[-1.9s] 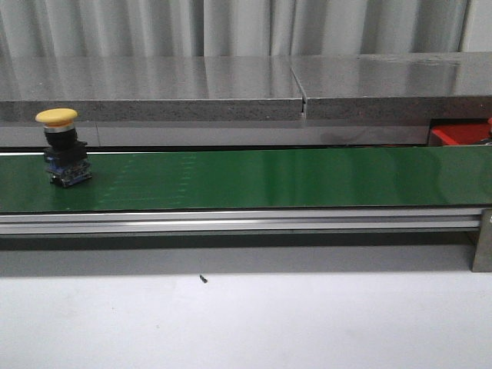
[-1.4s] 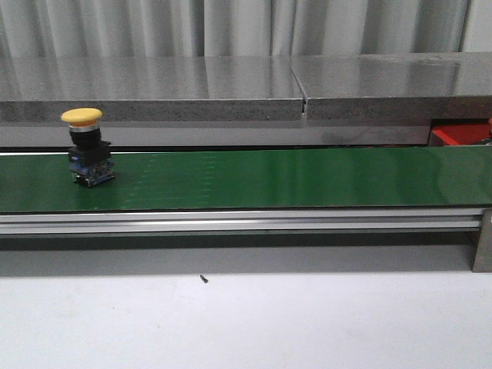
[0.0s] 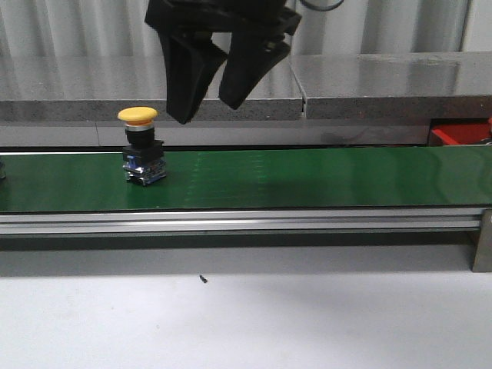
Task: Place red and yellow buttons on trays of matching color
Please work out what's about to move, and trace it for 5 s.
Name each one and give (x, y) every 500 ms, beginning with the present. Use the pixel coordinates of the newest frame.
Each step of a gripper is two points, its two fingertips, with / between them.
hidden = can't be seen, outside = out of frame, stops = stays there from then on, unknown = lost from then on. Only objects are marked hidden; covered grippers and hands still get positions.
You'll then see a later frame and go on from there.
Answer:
yellow push button: (142, 147) (164, 146) (168, 141) (173, 91) (226, 59) (355, 57) (481, 77) hidden hidden hidden hidden
red push button: (0, 158) (3, 150) (15, 149) (32, 149) (54, 148) (75, 148) (94, 148) (117, 148) (137, 147) (158, 147) (179, 147)
robot's right gripper: (184, 109)/(226, 103) (147, 118)/(185, 113) (145, 114)/(173, 111) (147, 58)/(176, 57) (192, 17)/(222, 18) (343, 7)/(372, 8) outside outside outside outside outside

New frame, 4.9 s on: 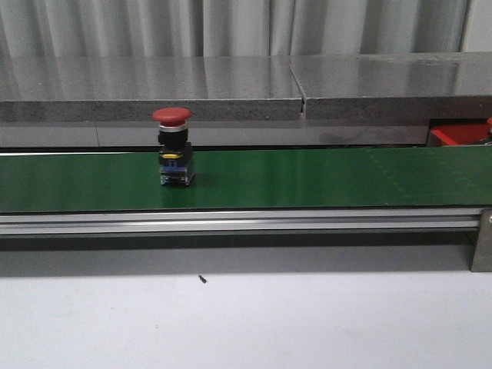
red push button: (175, 147) (198, 146) (217, 146) (241, 145) (257, 143) (294, 124) (388, 56) hidden hidden hidden hidden
robot's right gripper: outside outside (417, 33)/(468, 41) (278, 97)/(318, 98) (244, 128)/(277, 127) (260, 114)/(281, 113) (406, 38)/(428, 40) outside outside outside outside

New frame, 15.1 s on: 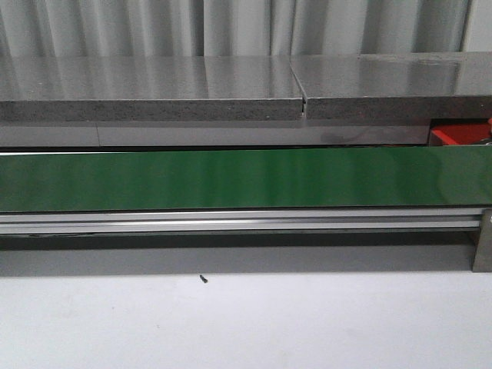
yellow push button: hidden hidden (0, 156) (7, 154) (27, 153) (46, 153) (67, 152) (91, 152) (116, 151) (139, 151) (162, 151)

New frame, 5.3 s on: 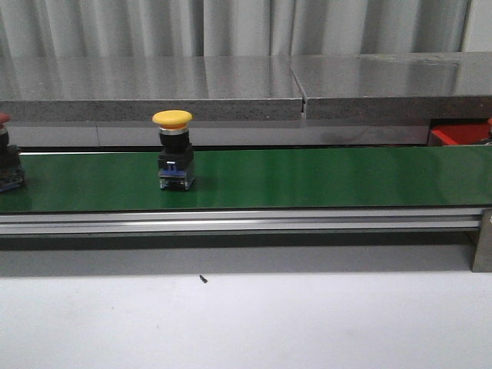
yellow push button: (175, 151) (194, 150) (214, 150) (238, 149) (261, 149) (279, 147) (324, 127) (397, 92) hidden hidden hidden
red push button: (2, 154) (17, 153) (36, 152) (59, 152) (83, 151) (106, 151) (131, 151) (154, 151) (176, 150) (200, 150) (221, 149)
robot's right gripper: outside outside outside (348, 37)/(386, 42) (281, 94)/(317, 97) (273, 135)/(300, 133) (281, 116)/(301, 114) (433, 57)/(459, 56) outside outside outside

